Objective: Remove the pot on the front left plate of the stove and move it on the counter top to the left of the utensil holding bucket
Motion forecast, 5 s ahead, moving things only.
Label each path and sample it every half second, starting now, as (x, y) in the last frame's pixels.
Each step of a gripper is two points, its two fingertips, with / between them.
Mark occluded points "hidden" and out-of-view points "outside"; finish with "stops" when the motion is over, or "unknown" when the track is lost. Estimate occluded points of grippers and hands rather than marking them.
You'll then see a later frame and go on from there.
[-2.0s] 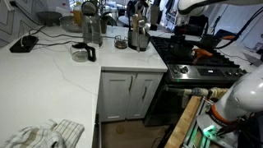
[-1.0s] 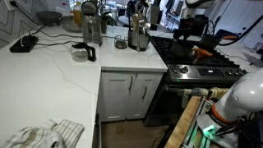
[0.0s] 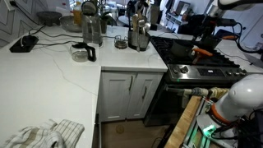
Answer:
dark saucepan with orange handle: (186, 49) (186, 49) (186, 49) (186, 49) (186, 49) (186, 49) (186, 49) (186, 49) (187, 48) (188, 45) (189, 41)
gripper: (202, 41)/(193, 42) (208, 44)/(199, 45) (208, 43)/(199, 44) (206, 46)/(198, 47) (204, 49)/(196, 50) (201, 51)/(195, 52) (198, 52)/(195, 52) (198, 52)/(195, 52) (198, 48)/(196, 49) (199, 43)/(197, 43) (200, 38)/(197, 38)

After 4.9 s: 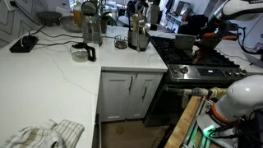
dark saucepan with orange handle: (189, 42) (186, 38) (180, 39) (175, 40) (170, 40) (163, 40) (150, 39) (138, 37) (129, 38) (124, 41) (120, 45)
gripper: (200, 39)/(197, 39) (197, 36)/(194, 36) (191, 38)/(189, 39) (185, 40)/(183, 41) (182, 38)/(180, 40) (178, 40)/(177, 42) (165, 40)/(164, 42) (153, 38)/(151, 40) (143, 40)/(141, 41) (137, 41)/(135, 42) (132, 44)/(130, 46)

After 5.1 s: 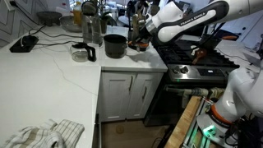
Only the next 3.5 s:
gripper: (132, 44)/(130, 46) (129, 45)/(127, 47) (128, 46)/(126, 48) (128, 47)/(126, 49) (128, 45)/(126, 48) (129, 38)/(124, 44) (142, 37)/(136, 40) (168, 36)/(161, 38)

